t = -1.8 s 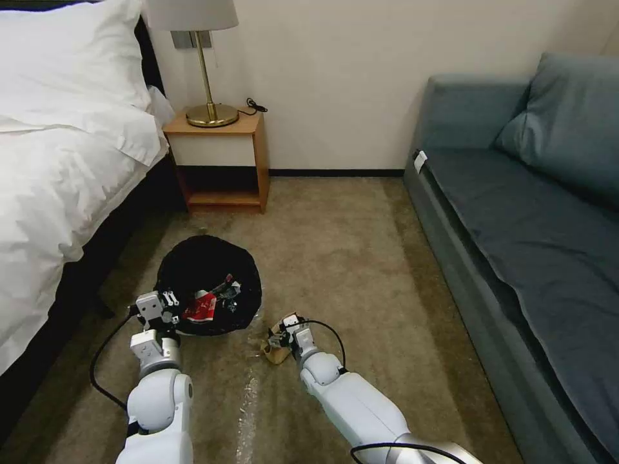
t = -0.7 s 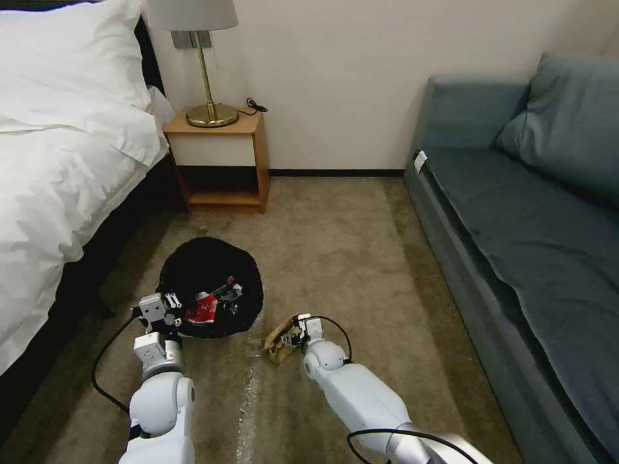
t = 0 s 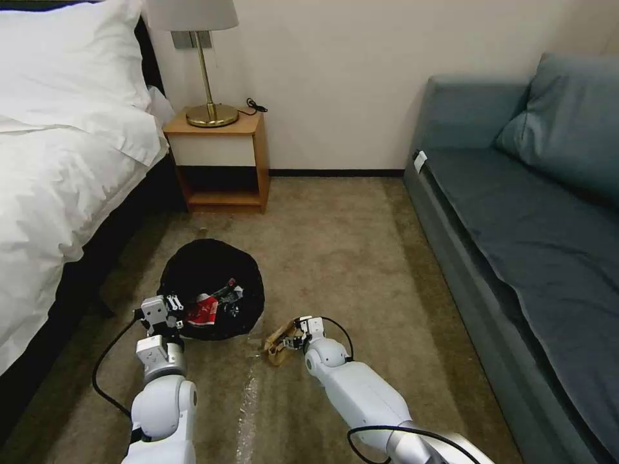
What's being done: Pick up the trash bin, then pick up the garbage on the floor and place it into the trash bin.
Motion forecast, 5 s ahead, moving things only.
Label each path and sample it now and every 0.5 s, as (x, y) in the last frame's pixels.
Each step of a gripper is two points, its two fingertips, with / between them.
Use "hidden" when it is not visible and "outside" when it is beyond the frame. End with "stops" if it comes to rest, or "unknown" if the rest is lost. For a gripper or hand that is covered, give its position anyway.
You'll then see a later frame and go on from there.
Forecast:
crumpled brown paper bag: (282, 342) (285, 339) (285, 336) (285, 333) (289, 325) (294, 314) (302, 293) (310, 272) (313, 246) (286, 221) (251, 240)
robot's left gripper: (165, 285)/(167, 284) (167, 283)/(169, 283) (167, 283)/(169, 282) (167, 282)/(169, 282) (159, 280)/(161, 280) (166, 279)/(168, 279) (172, 279)/(173, 279) (176, 282)/(178, 282) stops
robot's right gripper: (315, 332)/(287, 337) (311, 334)/(293, 338) (304, 330)/(304, 331) (304, 327)/(304, 327) (304, 318)/(304, 318) (314, 309)/(314, 309) (327, 294)/(326, 294) (330, 270)/(330, 270) (333, 243)/(333, 243) (316, 206)/(315, 206) (268, 229)/(268, 230)

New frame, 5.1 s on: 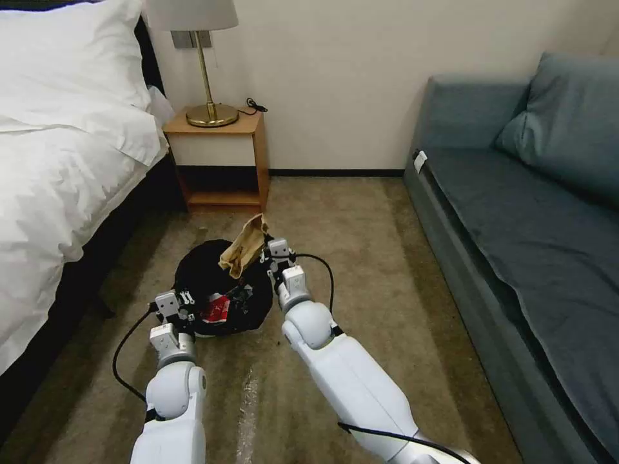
crumpled brown paper bag: (244, 246) (244, 262) (245, 277) (246, 289) (247, 288) (249, 287) (251, 284) (254, 286) (258, 283) (256, 278) (249, 276)
robot's left gripper: (179, 283)/(181, 283) (180, 283)/(182, 282) (181, 284)/(183, 284) (180, 283)/(182, 282) (179, 284)/(181, 283) (182, 282)/(184, 281) (185, 279)/(186, 279) (187, 280)/(189, 280) (189, 280)/(191, 280) (194, 278)/(195, 277) (191, 286)/(192, 285)
robot's right gripper: (266, 236)/(266, 236) (261, 256)/(261, 256) (267, 258)/(253, 263) (274, 255)/(243, 266) (279, 240)/(246, 250) (317, 218)/(283, 222) (381, 242)/(348, 242) (411, 254)/(378, 253) (420, 258)/(387, 255) (422, 261)/(389, 258) (424, 263)/(391, 260)

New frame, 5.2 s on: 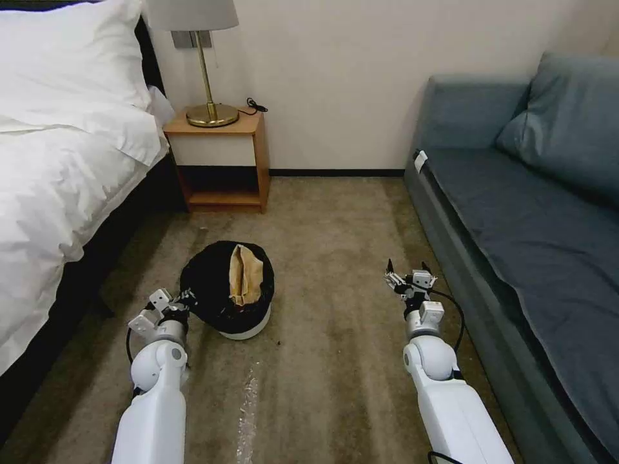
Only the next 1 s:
crumpled brown paper bag: (246, 276) (222, 297) (221, 297)

